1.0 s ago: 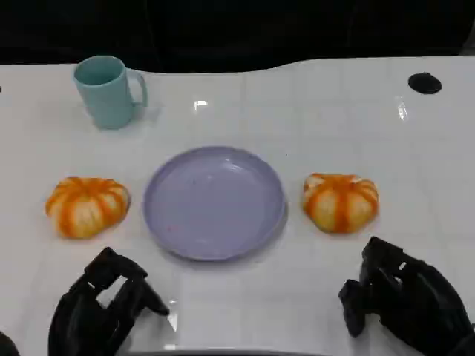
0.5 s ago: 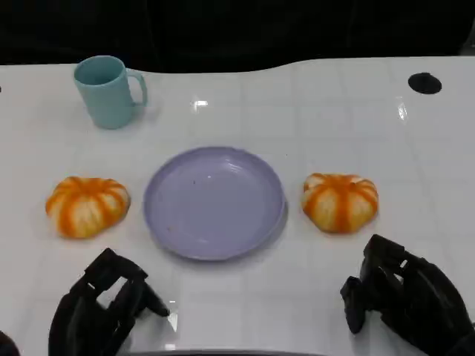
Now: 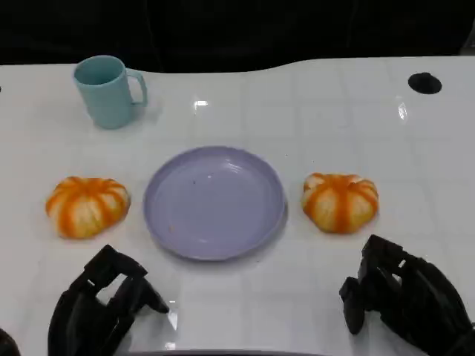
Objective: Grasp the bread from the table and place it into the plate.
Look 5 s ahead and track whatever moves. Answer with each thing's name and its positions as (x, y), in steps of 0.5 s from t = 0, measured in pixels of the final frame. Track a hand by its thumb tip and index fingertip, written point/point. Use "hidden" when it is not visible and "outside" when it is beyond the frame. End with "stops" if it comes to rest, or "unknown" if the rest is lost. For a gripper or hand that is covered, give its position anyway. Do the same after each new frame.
orange striped bread roll: (341, 202) (341, 202) (341, 202) (341, 202) (341, 203) (341, 205) (341, 207) (322, 181) (298, 148) (263, 167) (228, 186)
left black robot hand: (168, 311)/(146, 274) (168, 310)/(147, 274) (170, 310)/(148, 274) (171, 311)/(150, 274) (173, 311)/(151, 275) (174, 312)/(152, 276) (175, 313)/(153, 276) (175, 315)/(153, 278) (174, 316)/(152, 279) (175, 318)/(152, 281) (175, 321)/(153, 284)
right black robot hand: (354, 332)/(361, 278) (350, 269)/(341, 220) (351, 262)/(333, 200) (351, 255)/(326, 181) (349, 249)/(320, 174) (342, 245)/(318, 184) (335, 240)/(315, 194) (313, 215)/(300, 170) (288, 183)/(281, 137) (259, 201)/(241, 155) (229, 219)/(201, 172)

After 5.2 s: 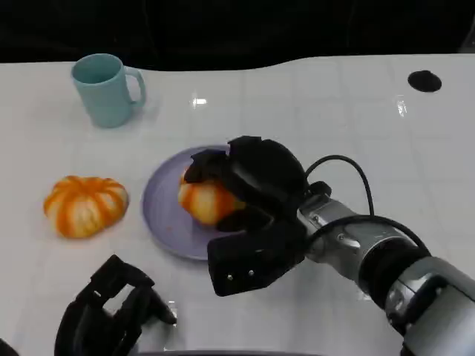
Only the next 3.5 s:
orange striped bread roll: (215, 194) (202, 214) (210, 220) stops
right black robot hand: (217, 226)/(186, 179) (206, 223)/(179, 159) (209, 227)/(183, 150) (236, 230)/(215, 154) (271, 241)/(262, 185) (305, 252)/(309, 216) (345, 312)/(350, 268) (365, 338)/(372, 286)

